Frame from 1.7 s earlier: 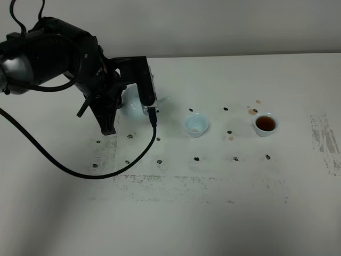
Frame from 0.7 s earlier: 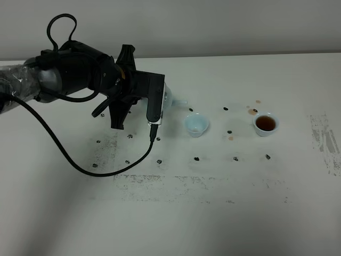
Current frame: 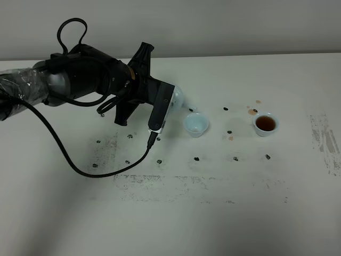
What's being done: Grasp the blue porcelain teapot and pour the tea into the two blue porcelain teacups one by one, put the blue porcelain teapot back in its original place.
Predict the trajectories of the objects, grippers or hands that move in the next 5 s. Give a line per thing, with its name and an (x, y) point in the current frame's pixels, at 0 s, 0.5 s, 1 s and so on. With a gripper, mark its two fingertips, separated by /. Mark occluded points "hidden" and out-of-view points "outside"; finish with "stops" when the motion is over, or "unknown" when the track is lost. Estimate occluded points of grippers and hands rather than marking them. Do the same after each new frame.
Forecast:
pale blue porcelain teapot: (167, 98) (168, 98) (168, 98) (171, 96) (170, 94) (171, 93) (172, 90) (173, 89) (174, 88) stops
black robot gripper: (149, 89)/(148, 94) (150, 88)/(148, 93) (152, 87)/(149, 92) (156, 84)/(153, 89) (156, 82)/(153, 87) (156, 80)/(153, 85) (158, 78)/(155, 83) (159, 76)/(155, 81) (160, 76)/(157, 81) stops

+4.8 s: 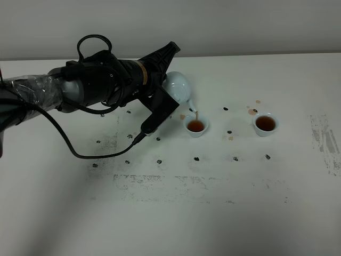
pale blue porcelain teapot: (175, 87) (175, 87) (176, 87) (176, 87) (176, 87) (175, 86) (169, 82) (164, 79) (164, 81) (164, 83) (161, 86)
black robot gripper: (162, 75)/(159, 79) (162, 74)/(159, 79) (162, 74)/(159, 79) (163, 74)/(159, 79) (163, 74)/(159, 79) (161, 75)/(158, 80) (152, 79)/(153, 84) (145, 83)/(148, 87) (146, 86)/(149, 90) (146, 89)/(150, 93) (143, 93)/(147, 97)

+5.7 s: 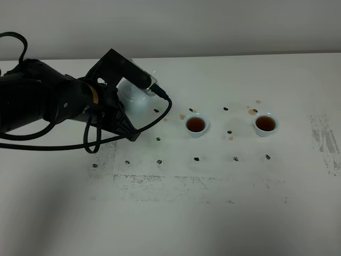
pale blue porcelain teapot: (134, 97) (123, 108) (128, 121) stops
black robot gripper: (116, 107)/(120, 110) (105, 118)/(110, 121) (112, 131)/(117, 134) (113, 132)/(118, 135) (108, 131)/(119, 138) (77, 126)/(93, 135) (35, 118)/(54, 128) outside outside outside outside

